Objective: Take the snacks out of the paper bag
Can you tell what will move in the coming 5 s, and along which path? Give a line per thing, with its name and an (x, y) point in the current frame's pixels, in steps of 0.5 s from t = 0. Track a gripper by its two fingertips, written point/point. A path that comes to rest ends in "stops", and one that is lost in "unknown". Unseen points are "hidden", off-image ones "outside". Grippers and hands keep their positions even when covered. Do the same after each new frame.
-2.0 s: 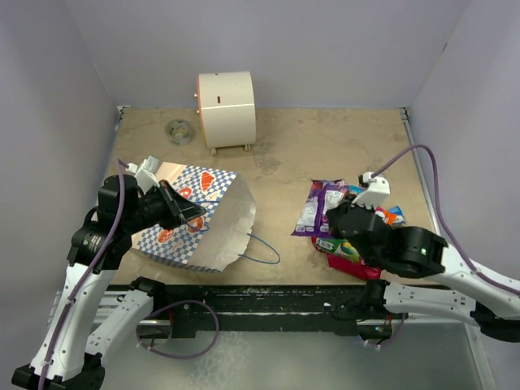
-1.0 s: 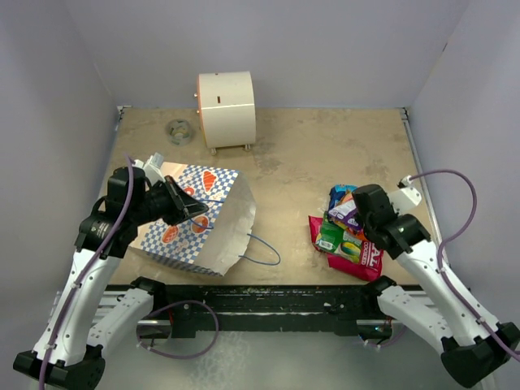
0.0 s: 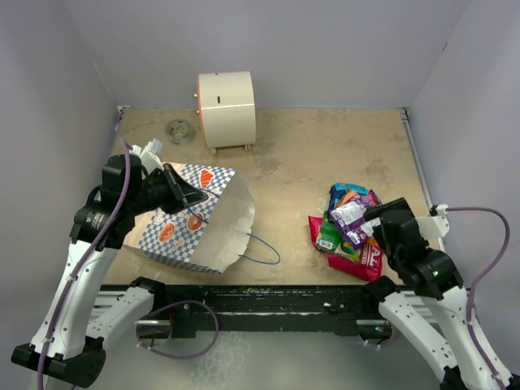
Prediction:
blue checkered paper bag: (193, 218) (190, 219) (192, 224) (193, 229) (194, 233) (192, 232) stops
small red snack packet: hidden hidden hidden hidden (210, 223) (210, 223) (210, 219) (210, 217) (212, 219) (225, 234) (266, 221)
robot's left gripper: (206, 195)/(206, 195) (211, 181)/(211, 181) (213, 188)/(213, 188) (191, 214)/(191, 214) (193, 222)/(193, 222) (198, 210)/(198, 210) (197, 201)/(197, 201) (196, 205)/(196, 205) (194, 204)/(194, 204) (194, 200)/(194, 200) (202, 194)/(202, 194)
robot's right gripper: (369, 209)/(384, 234) (351, 186)/(379, 198) (255, 199)/(277, 187) (210, 265)/(219, 233) (240, 264)/(245, 232) (215, 263)/(216, 237) (191, 243)/(201, 218) (204, 229)/(213, 215) (205, 225)/(206, 225) (217, 245)/(217, 245) (264, 236)/(264, 236)

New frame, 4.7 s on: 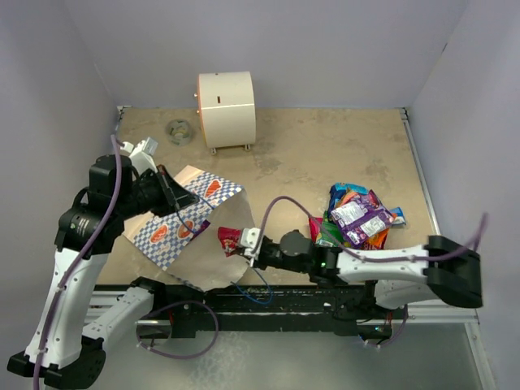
blue checkered paper bag: (192, 229) (192, 228) (193, 228) (195, 227) (196, 229) (197, 229) (194, 228) (192, 228) (189, 226) (190, 221) (192, 216)
small red snack packet: (231, 241) (295, 205) hidden (353, 233) stops
purple and pink candy bag: (184, 228) (184, 228) (184, 228) (186, 227) hidden hidden hidden (176, 236) (175, 236) (175, 235) (175, 232)
robot's left gripper: (198, 197)/(198, 197) (200, 193)/(200, 193) (195, 196)/(195, 196) (195, 201)/(195, 201) (200, 218)/(200, 218) (194, 218)/(194, 218) (184, 210)/(184, 210) (184, 202)/(184, 202) (191, 198)/(191, 198) (190, 200)/(190, 200) (188, 205)/(188, 205)
robot's right gripper: (233, 249)/(233, 249) (294, 217)/(294, 217) (343, 195)/(343, 195) (349, 221)/(351, 222) (332, 216)/(354, 227) (273, 207)/(294, 198) (197, 272)/(208, 245) (177, 251)/(194, 228) (165, 239)/(183, 217) (175, 220)/(193, 203) (181, 214)/(190, 207)

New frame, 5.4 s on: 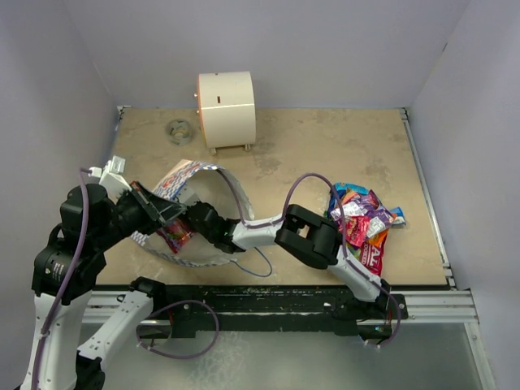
blue checkered paper bag: (193, 214) (205, 211) (206, 219) (213, 223) (225, 212) (230, 206) (212, 206) (193, 209) stops
purple and pink candy bag: (176, 230) hidden (210, 232) (239, 226) (279, 184) (303, 152) (310, 150) (328, 178) (345, 202) (350, 211) (351, 213)
robot's left gripper: (185, 205)/(185, 205) (187, 200)/(187, 200) (191, 187)/(191, 187) (198, 169)/(198, 169) (223, 148)/(223, 148) (224, 143)/(224, 143) (171, 197)/(171, 197) (138, 208)/(150, 199) (123, 203)/(150, 183) (113, 199)/(141, 178) (109, 191)/(139, 171)
robot's right gripper: (186, 208)/(186, 208) (186, 196)/(186, 196) (207, 216)/(207, 216) (241, 216)/(241, 216) (292, 175)/(292, 175) (317, 139)/(317, 139) (327, 127)/(327, 127) (329, 154)/(329, 154) (360, 188)/(360, 188) (372, 208)/(372, 208) (371, 218)/(372, 218)

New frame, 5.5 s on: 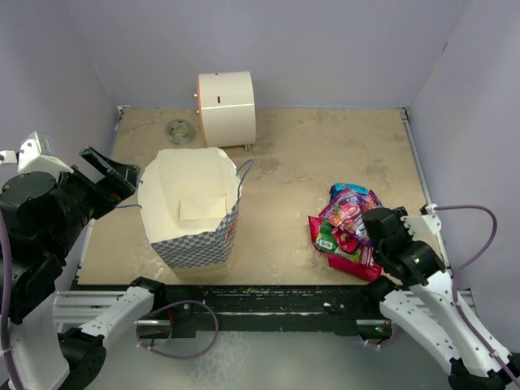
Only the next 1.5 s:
robot's left gripper: (107, 185)/(137, 166) (118, 172)/(147, 156) (117, 150)/(150, 142) (118, 147)/(153, 144)
robot's right gripper: (377, 216)/(382, 223) (381, 195)/(397, 208) (413, 141)/(443, 160) (441, 160)/(465, 175)

